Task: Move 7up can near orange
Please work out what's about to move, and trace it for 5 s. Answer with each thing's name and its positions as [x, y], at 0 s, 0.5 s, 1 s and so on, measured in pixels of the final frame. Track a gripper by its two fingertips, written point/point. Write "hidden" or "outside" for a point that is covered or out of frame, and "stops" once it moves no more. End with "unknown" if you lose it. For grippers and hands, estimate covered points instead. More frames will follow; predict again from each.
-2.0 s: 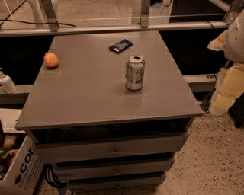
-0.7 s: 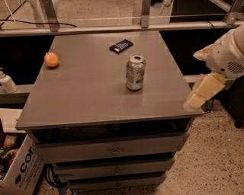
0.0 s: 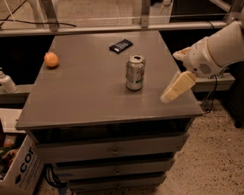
silver 7up can: [135, 72] [135, 72] [135, 72] [135, 72] [135, 72] [134, 73] [132, 73] [130, 68] [124, 57] [118, 46] [110, 41]
white gripper with yellow fingers: [164, 99]/[174, 55] [153, 96]/[164, 57] [145, 94]/[155, 58] [138, 92]/[147, 59] [132, 88]/[141, 56] [127, 84]/[134, 60] [122, 81]/[127, 64] [119, 76]/[124, 60] [113, 64]/[119, 49] [108, 52]/[113, 37] [100, 47]/[106, 33]

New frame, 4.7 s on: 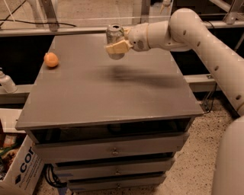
silver 7up can: [116, 42] [107, 41] [99, 39] [91, 44] [83, 48] [75, 52] [69, 52] [67, 51] stops
white gripper with yellow fingers: [106, 48]/[111, 34] [97, 47]/[103, 33] [88, 45]/[94, 32] [80, 49]/[86, 36] [72, 53]/[78, 40] [65, 56]/[71, 44] [60, 56]/[65, 44] [57, 56]/[63, 43] [57, 56]/[63, 43] [57, 57]/[63, 43] [57, 62]/[66, 41]

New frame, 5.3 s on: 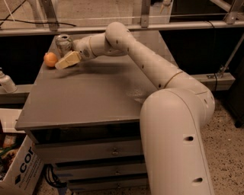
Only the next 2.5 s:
white gripper with yellow fingers: [57, 66]/[68, 40] [59, 67]/[74, 41] [65, 67]/[82, 41] [84, 68]/[102, 38] [95, 68]/[114, 37] [99, 68]/[118, 35]

